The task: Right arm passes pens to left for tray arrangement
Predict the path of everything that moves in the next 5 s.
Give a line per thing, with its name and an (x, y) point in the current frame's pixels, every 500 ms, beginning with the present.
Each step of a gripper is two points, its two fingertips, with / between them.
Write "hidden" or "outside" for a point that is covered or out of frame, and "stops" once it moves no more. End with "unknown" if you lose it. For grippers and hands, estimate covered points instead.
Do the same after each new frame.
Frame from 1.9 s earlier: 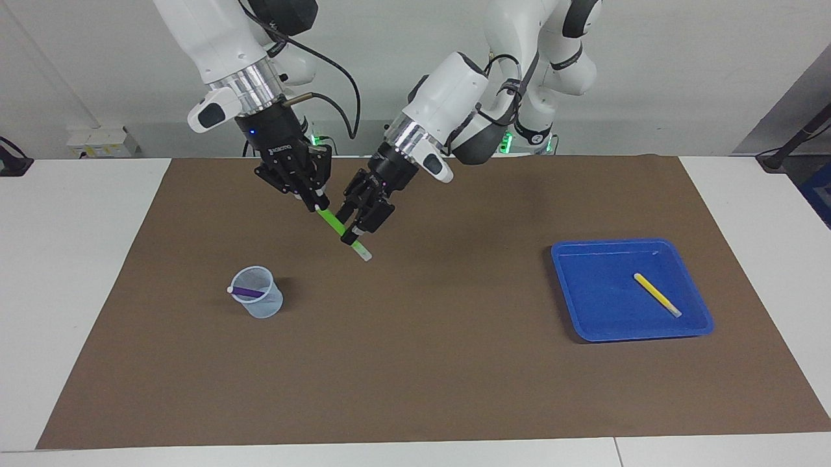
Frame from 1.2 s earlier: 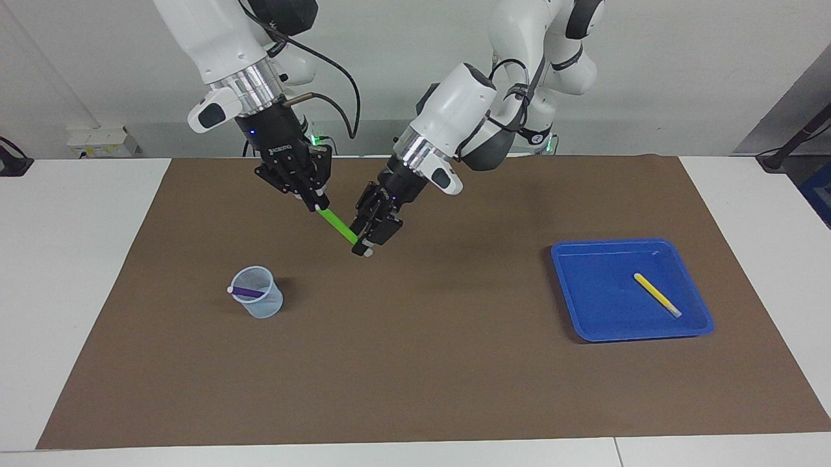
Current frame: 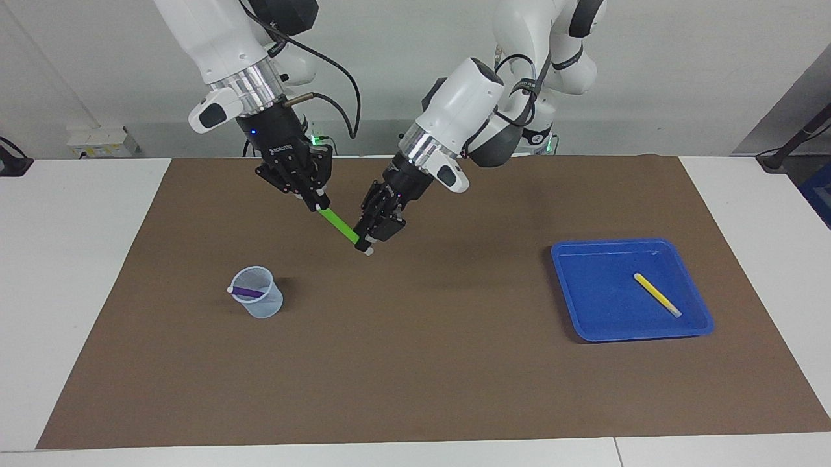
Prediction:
green pen: (344, 230) (344, 227) (344, 226) (350, 223) (377, 227) (439, 231) (518, 233) (579, 236) (621, 249) (625, 266) (622, 282)
robot's left gripper: (361, 250)/(356, 238) (359, 247)/(357, 242) (358, 246)/(356, 241) (361, 245)/(360, 240) (397, 248)/(398, 243) (449, 253)/(451, 248) (529, 255)/(534, 251) (591, 257)/(597, 254) (634, 264)/(641, 264) (625, 287)/(632, 286) (624, 302)/(630, 301)
robot's right gripper: (317, 209)/(326, 207) (317, 208)/(326, 207) (309, 206)/(330, 203) (242, 200)/(284, 194) (169, 212)/(211, 208) (185, 258)/(216, 264) (220, 266)/(238, 280) (228, 269)/(246, 286) (225, 277)/(238, 289) (224, 282)/(235, 293) (228, 287)/(236, 295)

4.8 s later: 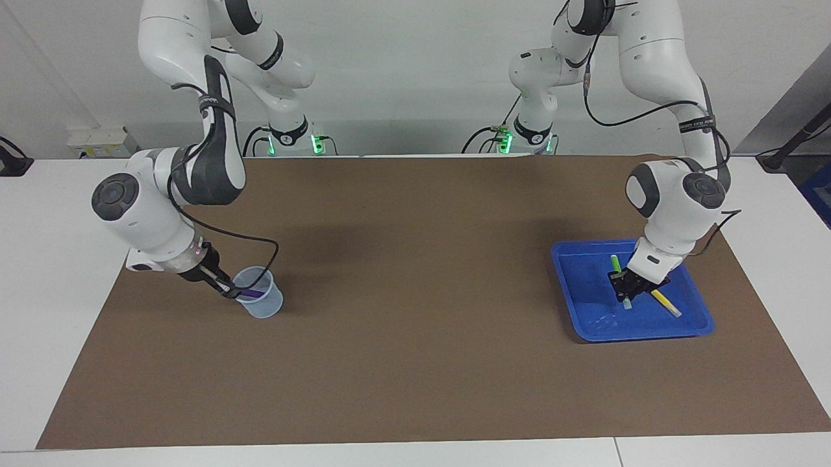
purple pen: (251, 292) (251, 291) (249, 289) (240, 284) (224, 260) (217, 237) (227, 232) (259, 220) (284, 216) (309, 214) (337, 215)
robot's left gripper: (622, 300)/(629, 300) (628, 301)/(635, 300) (626, 301)/(632, 301) (615, 299)/(646, 298) (618, 292)/(652, 290) (614, 288)/(649, 282) (585, 276)/(614, 265) (539, 259)/(560, 241) (482, 246)/(494, 221) (440, 242)/(437, 215) (412, 228)/(399, 201)
robot's right gripper: (227, 285)/(237, 295) (230, 289)/(235, 294) (231, 290)/(235, 294) (211, 278)/(216, 283) (187, 242)/(193, 246) (188, 226)/(194, 230) (203, 218)/(210, 221) (231, 209)/(238, 211) (254, 205)/(260, 207) (294, 197)/(299, 200) (310, 196)/(313, 199)

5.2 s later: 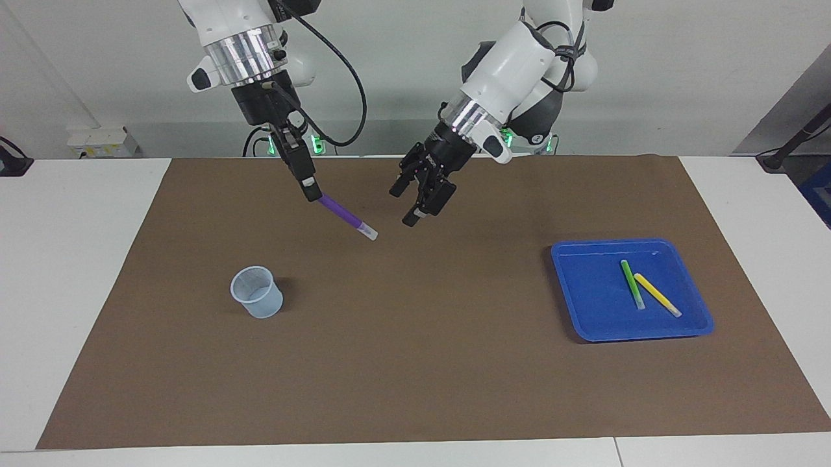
purple pen: (347, 217) (359, 216) (365, 217) (355, 224) (363, 221) stops
robot's left gripper: (409, 224)/(395, 197) (375, 212)/(360, 187) (373, 214)/(357, 189) (393, 223)/(373, 198) (389, 224)/(370, 199) (387, 228)/(371, 205) (382, 232)/(369, 211) (379, 231)/(369, 215) (370, 225)/(367, 220) stops
robot's right gripper: (313, 196)/(316, 199) (325, 194)/(326, 196) (337, 194)/(339, 197) (324, 204)/(326, 207) (336, 200)/(338, 203) (340, 197)/(343, 201) (341, 197)/(343, 200) (341, 197)/(343, 200) (340, 197)/(342, 200) (341, 196)/(344, 200) (330, 186)/(338, 200)

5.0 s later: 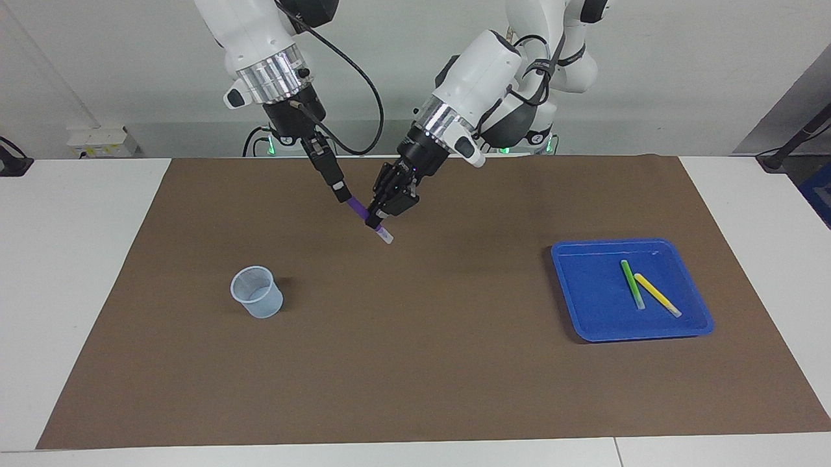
purple pen: (367, 218) (378, 223) (413, 230) (475, 239) (547, 249) (587, 251) (605, 262) (606, 273) (598, 283) (592, 289) (591, 291)
robot's left gripper: (373, 228)/(371, 223) (379, 231)/(378, 226) (421, 243)/(422, 238) (486, 248)/(488, 243) (552, 258)/(556, 255) (601, 258)/(607, 256) (615, 268)/(622, 268) (602, 283)/(609, 283) (593, 294)/(600, 294) (591, 295)/(599, 294) (583, 293)/(613, 291)
robot's right gripper: (328, 185)/(336, 200) (257, 187)/(274, 203) (205, 189)/(229, 202) (167, 189)/(202, 196) (153, 184)/(194, 186) (144, 180)/(186, 180) (134, 177)/(179, 177) (137, 175)/(182, 175) (151, 176)/(198, 176) (189, 177)/(238, 174) (187, 179)/(236, 177)

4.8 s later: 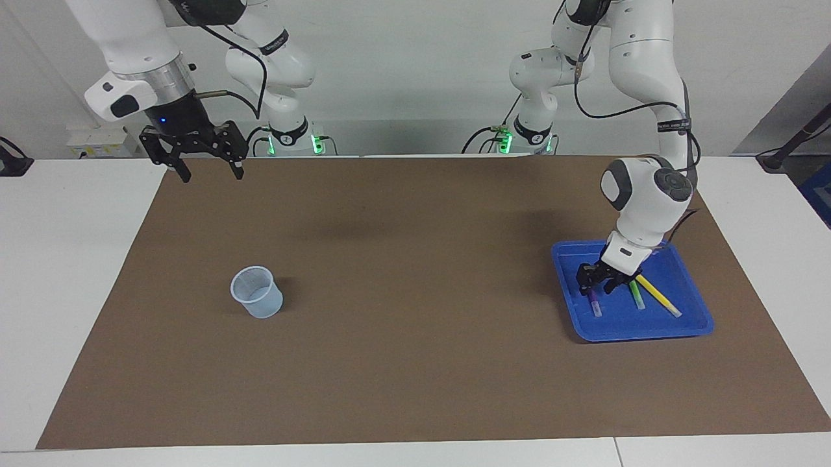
robot's left gripper: (585, 294)/(606, 293) (590, 285)/(625, 283) (596, 272)/(630, 267) (590, 253)/(620, 243) (575, 235)/(603, 222) (599, 184)/(631, 173) (607, 163)/(644, 157) (598, 154)/(639, 152) (600, 163)/(640, 161) (600, 163)/(641, 162) (597, 170)/(638, 168)
robot's right gripper: (190, 179)/(239, 176) (173, 178)/(223, 178) (146, 170)/(197, 169) (127, 164)/(178, 164) (115, 158)/(166, 159) (117, 153)/(168, 153) (118, 152)/(170, 152) (144, 155)/(195, 152) (170, 154)/(220, 149) (182, 158)/(232, 153) (182, 159)/(231, 153)

